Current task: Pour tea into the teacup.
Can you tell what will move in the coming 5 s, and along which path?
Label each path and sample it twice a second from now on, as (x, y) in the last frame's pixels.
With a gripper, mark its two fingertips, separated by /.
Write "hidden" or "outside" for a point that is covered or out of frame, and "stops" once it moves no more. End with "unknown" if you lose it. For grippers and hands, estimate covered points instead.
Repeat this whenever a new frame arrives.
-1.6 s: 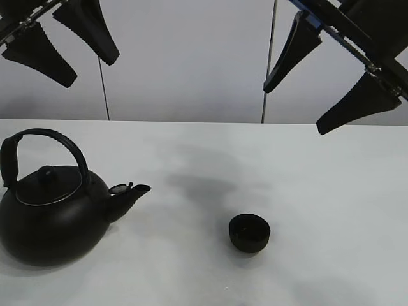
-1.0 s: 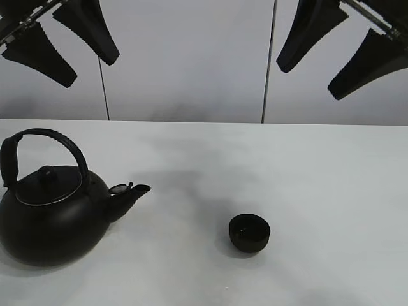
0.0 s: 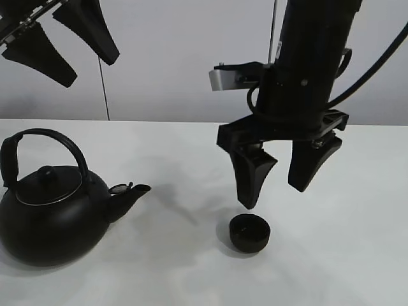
small black teacup: (249, 233) (249, 233) (249, 233) (244, 221) (240, 208) (211, 214) (194, 229) (194, 233) stops
right gripper: (246, 206)/(296, 188) (239, 222)/(288, 204) (233, 238)/(280, 220) (226, 229)/(270, 214) (219, 220)/(260, 209) (191, 229)/(230, 216) (175, 247)/(213, 230) (175, 250)/(214, 233) (177, 233)/(216, 216) (198, 184)/(237, 169) (281, 138)/(318, 129)

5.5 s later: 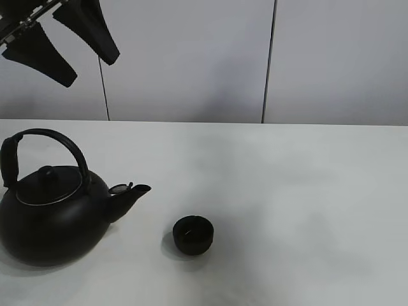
left gripper: (71, 82)/(114, 60) (71, 82)/(114, 60) (71, 82)/(114, 60) (71, 82)/(114, 60) (72, 82)/(114, 59) (75, 75)/(116, 53) (63, 64)/(90, 46) (44, 53)/(51, 38) (26, 41)/(12, 31) outside outside

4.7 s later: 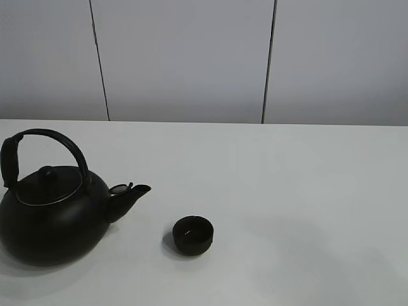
black teapot: (59, 207) (59, 207) (59, 207) (54, 207) (47, 207) (38, 205) (29, 157) (81, 150) (111, 159) (116, 171) (114, 171)
left gripper: outside (24, 157)/(6, 142) (30, 168)/(15, 154) (25, 162)/(16, 154) (20, 158)/(15, 154) (12, 157)/(8, 153) outside (69, 105)/(82, 85) (82, 118)/(88, 101) (96, 134)/(94, 116) (96, 140)/(94, 118)

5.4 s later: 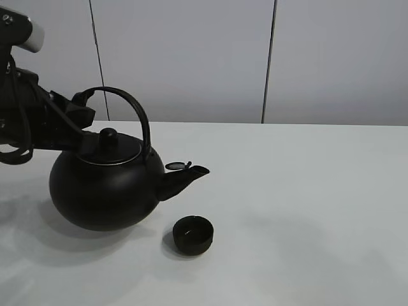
black teapot: (110, 172) (101, 176) (93, 181) (87, 184) (85, 185) (83, 190) (81, 188) (79, 188) (79, 188) (78, 188) (91, 169)
left gripper: (94, 143)/(93, 119) (82, 153)/(81, 121) (73, 161)/(74, 126) (66, 166)/(69, 129) (64, 168)/(66, 130) (63, 174)/(67, 134) (66, 171)/(69, 132) (66, 173)/(70, 132) (66, 175)/(71, 133) (66, 176)/(71, 133) (73, 150)/(72, 117)

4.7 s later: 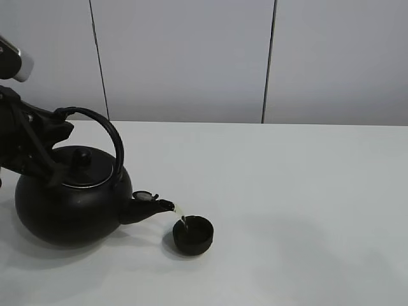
black teapot: (78, 188) (99, 159) (76, 183) (53, 195) (38, 197) (49, 214) (54, 213) stops
left gripper: (66, 176)/(71, 133) (76, 135)/(73, 108) (47, 161)/(46, 131) (18, 177)/(22, 144) (2, 180)/(7, 146) (24, 199)/(22, 164) (28, 190)/(22, 162) (18, 185)/(3, 161) outside outside outside

